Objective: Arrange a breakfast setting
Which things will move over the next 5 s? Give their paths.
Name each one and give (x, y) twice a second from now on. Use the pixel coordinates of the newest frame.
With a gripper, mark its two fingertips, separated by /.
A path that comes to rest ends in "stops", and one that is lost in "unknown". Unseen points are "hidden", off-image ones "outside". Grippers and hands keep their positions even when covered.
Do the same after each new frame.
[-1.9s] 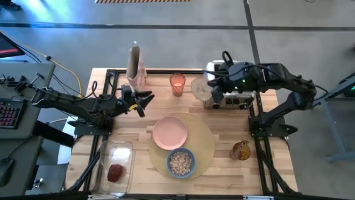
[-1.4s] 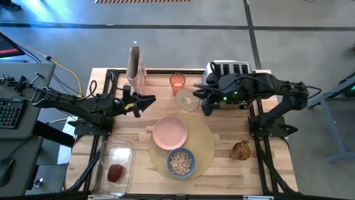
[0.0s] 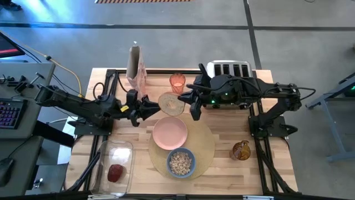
bagel half: (171, 104) (171, 104) (170, 104) (170, 105) (173, 114) (169, 122) (165, 128) (165, 132) (165, 134) (166, 134) (171, 138)
robot's left gripper: (162, 105)/(161, 108) (167, 102)/(165, 106) (169, 105)/(168, 106) (169, 105)/(168, 106) (171, 114)/(171, 114) (166, 123)/(167, 124) (162, 127)/(162, 127) (163, 133)/(164, 134) (163, 135)/(163, 135) (162, 134)/(164, 134) (160, 133)/(163, 134)
robot's right gripper: (180, 98)/(180, 98) (178, 99)/(178, 99) (178, 99)/(178, 99) (178, 99)/(179, 96) (186, 91)/(187, 86) (206, 80)/(208, 75) (210, 81)/(212, 76) (211, 83)/(213, 78) stops

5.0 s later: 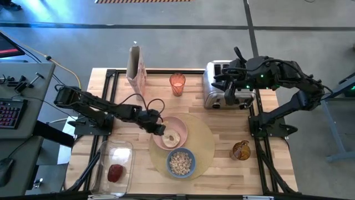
robot's left gripper: (160, 133)/(163, 134) (163, 131)/(165, 132) (164, 122)/(165, 123) (164, 118)/(165, 121) stops
robot's right gripper: (212, 85)/(214, 80) (212, 85)/(214, 80) (226, 102)/(230, 98) (229, 124)/(233, 119) (240, 136)/(244, 131) (246, 139)/(250, 134) (246, 145)/(249, 140) (244, 144)/(247, 139) (243, 145)/(247, 140) (244, 145)/(246, 142) (245, 144)/(246, 143)

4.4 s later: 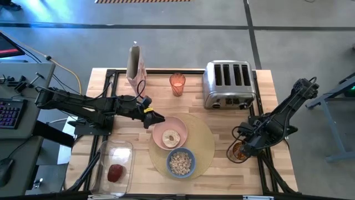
spoon with purple handle: (240, 150) (240, 151) (241, 151) (241, 152) (234, 142) (227, 133) (221, 131) (214, 135) (208, 139) (205, 146) (203, 153)
robot's right gripper: (243, 145)/(246, 141) (245, 144)/(246, 143) (246, 144)/(246, 144) (248, 143)/(248, 143) (252, 137)/(252, 137) (244, 126)/(244, 126) (230, 116)/(230, 116) (220, 114)/(220, 114) (210, 124)/(210, 124) (205, 131)/(205, 131) (203, 137)/(203, 137)

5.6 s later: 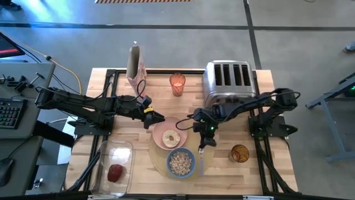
robot's left gripper: (164, 117)/(165, 120) (164, 118)/(165, 120) (164, 118)/(165, 120) (164, 118)/(165, 120) (164, 118)/(165, 120) (164, 118)/(165, 120) (164, 118)/(165, 120) (164, 118)/(164, 121) (163, 124)/(163, 126) (160, 129)/(161, 131) (159, 133)/(160, 135)
robot's right gripper: (201, 148)/(201, 148) (200, 149)/(200, 149) (199, 148)/(199, 148) (199, 147)/(199, 147) (199, 147)/(199, 147) (198, 148)/(199, 146) (199, 143)/(200, 141) (201, 139)/(201, 137) (209, 124)/(208, 121) (219, 114)/(218, 110) (222, 113)/(222, 110)

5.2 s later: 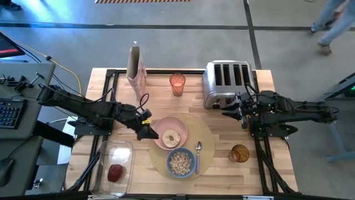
robot's left gripper: (158, 136)/(159, 138) (144, 156)/(144, 157) (122, 171)/(122, 172) (108, 176)/(110, 177) (106, 161)/(109, 163) (111, 162)/(115, 164) (112, 168)/(118, 170) (108, 170)/(119, 174) (110, 167)/(121, 172) stops

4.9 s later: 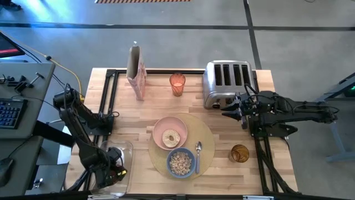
red apple: (115, 173) (115, 173) (115, 171) (120, 163) (127, 149) (138, 131) (148, 120) (158, 121) (162, 124) stops
robot's left gripper: (110, 167)/(121, 173) (112, 168)/(119, 172) (112, 165)/(119, 169) (117, 157)/(123, 161) (123, 144)/(128, 148) (135, 125)/(140, 129) (144, 114)/(150, 118) (155, 116)/(160, 122) (159, 120)/(163, 126) stops

